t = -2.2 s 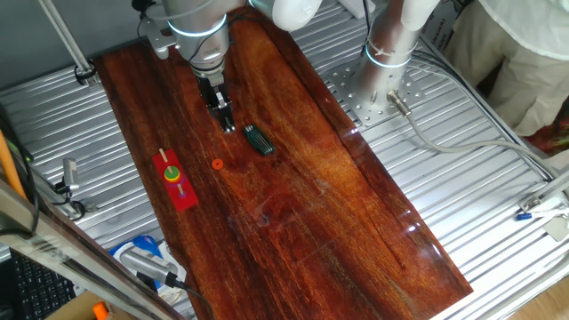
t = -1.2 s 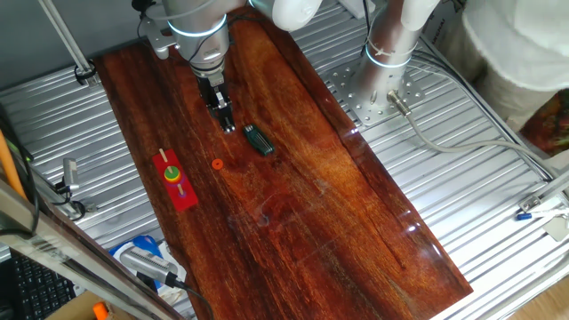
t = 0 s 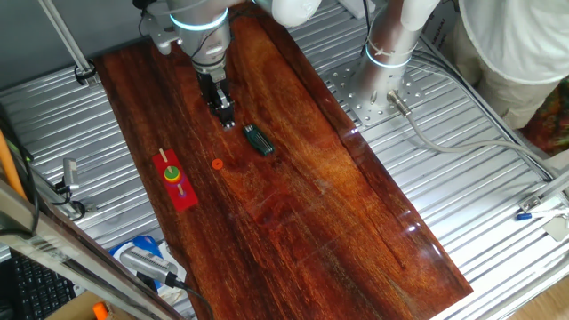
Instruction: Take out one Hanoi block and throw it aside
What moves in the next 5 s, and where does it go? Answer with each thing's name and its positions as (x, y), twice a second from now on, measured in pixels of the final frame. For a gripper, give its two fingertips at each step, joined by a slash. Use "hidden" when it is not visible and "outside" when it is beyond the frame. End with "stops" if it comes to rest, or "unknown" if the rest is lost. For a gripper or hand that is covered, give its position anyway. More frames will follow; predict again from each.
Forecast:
black robot gripper: (229, 129)/(220, 116) (223, 123)/(215, 111) (214, 123)/(207, 111) (199, 125)/(193, 113) (188, 132)/(182, 121) (175, 141)/(168, 130) (163, 150)/(158, 139) (163, 159)/(158, 147) (165, 166)/(160, 154) (169, 169)/(165, 157) (177, 168)/(171, 156)

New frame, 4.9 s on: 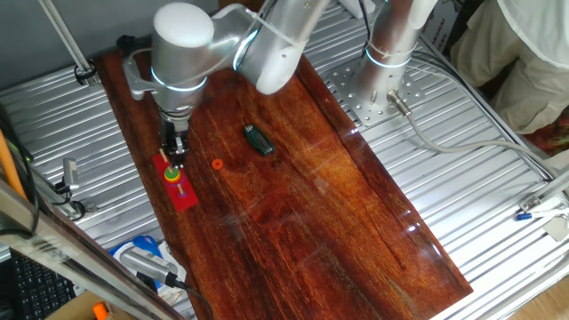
black robot gripper: (178, 168)/(172, 156) (173, 167)/(168, 155) (168, 165)/(163, 154) (165, 165)/(160, 153) (167, 162)/(162, 151) (166, 160)/(161, 148) (165, 158)/(160, 147) (161, 160)/(155, 149) (155, 163)/(149, 152) (152, 168)/(147, 157) (157, 176)/(151, 164)

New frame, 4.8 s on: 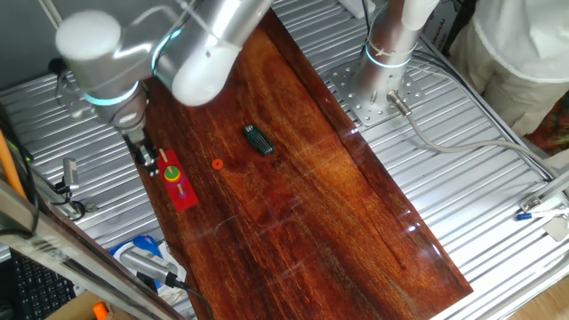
black robot gripper: (154, 174)/(148, 163) (161, 178)/(156, 166) (165, 180)/(160, 169) (167, 182)/(162, 171) (168, 183)/(163, 172) (169, 184)/(165, 172) (170, 183)/(166, 172) (172, 180)/(168, 171) (172, 179)/(168, 169) (171, 177)/(167, 167) (171, 174)/(167, 164)

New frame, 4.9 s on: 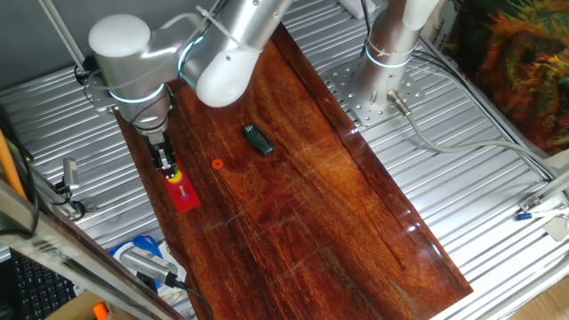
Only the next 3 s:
green Hanoi ring: (171, 170) (173, 158) (174, 149) (178, 152) (182, 156) (192, 160) (196, 162)
black robot gripper: (171, 176)/(167, 166) (172, 165)/(168, 155) (174, 155)/(170, 146) (173, 151)/(169, 140) (172, 148)/(167, 137) stops

